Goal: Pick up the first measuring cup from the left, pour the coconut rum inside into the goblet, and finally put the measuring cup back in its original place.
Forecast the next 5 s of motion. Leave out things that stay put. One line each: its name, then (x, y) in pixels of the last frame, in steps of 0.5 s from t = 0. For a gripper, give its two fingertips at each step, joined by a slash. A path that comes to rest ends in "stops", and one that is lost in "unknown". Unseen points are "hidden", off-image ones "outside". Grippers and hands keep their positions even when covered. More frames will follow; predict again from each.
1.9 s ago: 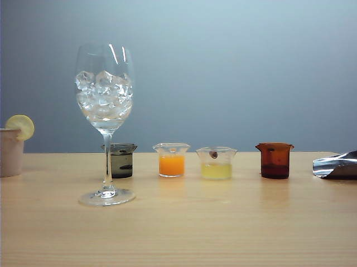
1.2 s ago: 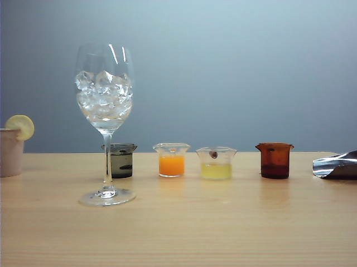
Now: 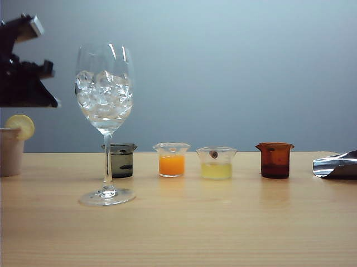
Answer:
smoky gray glass measuring cup: (119, 160) (119, 160) (119, 160) (119, 160) (119, 160) (119, 160) (119, 160) (120, 159) (121, 158) (115, 151) (106, 132)
robot's left gripper: (56, 103)/(57, 103) (78, 145)/(78, 145) (101, 160)/(104, 160) (93, 167)/(121, 165) (105, 169)/(136, 167) (109, 161)/(138, 160) (114, 161)/(144, 160) (118, 165)/(146, 164) (124, 164)/(140, 163) (119, 160)/(134, 159) (112, 138)/(127, 136)
robot's right gripper: outside outside (231, 6)/(231, 6) (229, 10)/(229, 10) (230, 14)/(230, 14) (230, 18)/(230, 18) (232, 25)/(232, 25) stops

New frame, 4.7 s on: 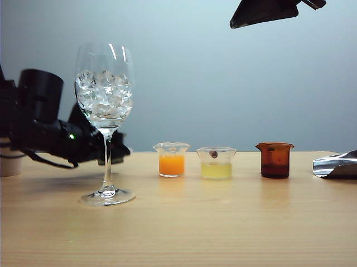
smoky gray glass measuring cup: (110, 147) (103, 123) (77, 101) (63, 79) (57, 58) (52, 38) (59, 41) (65, 36) (69, 27) (75, 23) (79, 20)
robot's left gripper: (113, 151)/(128, 150) (104, 129)/(119, 127) (73, 107)/(89, 104) (61, 77)/(77, 74) (47, 51)/(62, 47) (64, 54)/(77, 50) (67, 54)/(79, 56) (79, 44)/(88, 51) (80, 27)/(87, 38) (92, 23)/(96, 39) (90, 21)/(92, 39)
robot's right gripper: (232, 25)/(232, 25) (231, 21)/(231, 21) (227, 12)/(227, 12) outside outside outside outside outside stops

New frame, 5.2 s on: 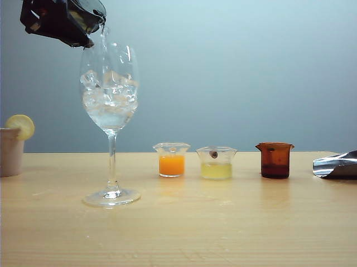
smoky gray glass measuring cup: (80, 19) (82, 11) (83, 10) (85, 5) (89, 2) (90, 2) (89, 1) (85, 0) (86, 0) (87, 0) hidden
robot's left gripper: (91, 20)/(93, 38) (95, 8)/(95, 29) (97, 6)/(96, 28) (98, 2)/(97, 25) outside/(104, 18) outside/(103, 18) outside/(102, 17) outside/(102, 8) outside/(105, 5) outside/(107, 4) outside

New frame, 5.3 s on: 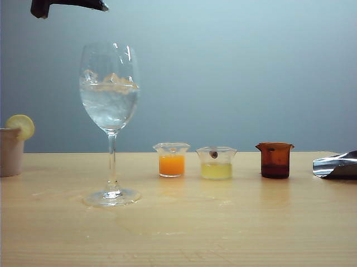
smoky gray glass measuring cup: hidden (74, 2) (67, 17) (78, 65) (92, 113) (99, 145) (101, 158) (103, 159) stops
robot's left gripper: outside outside/(104, 6) (61, 19)/(75, 20) (87, 76)/(99, 76) (103, 132)/(113, 132) (107, 152)/(118, 153) (111, 162)/(122, 164) (106, 162)/(127, 167) (106, 152)/(127, 152) (101, 157)/(122, 152) (73, 155)/(97, 151)

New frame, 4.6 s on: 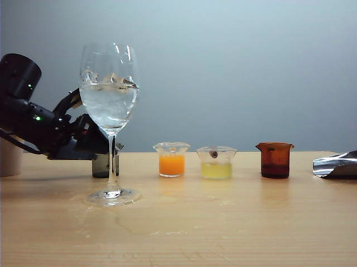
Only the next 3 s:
robot's left gripper: (97, 157)/(118, 153) (71, 150)/(94, 144) (50, 69)/(50, 68) outside outside outside outside
robot's right gripper: outside outside outside (324, 1)/(324, 1) (333, 97)/(333, 97) (354, 168)/(354, 168) (354, 158)/(354, 158)

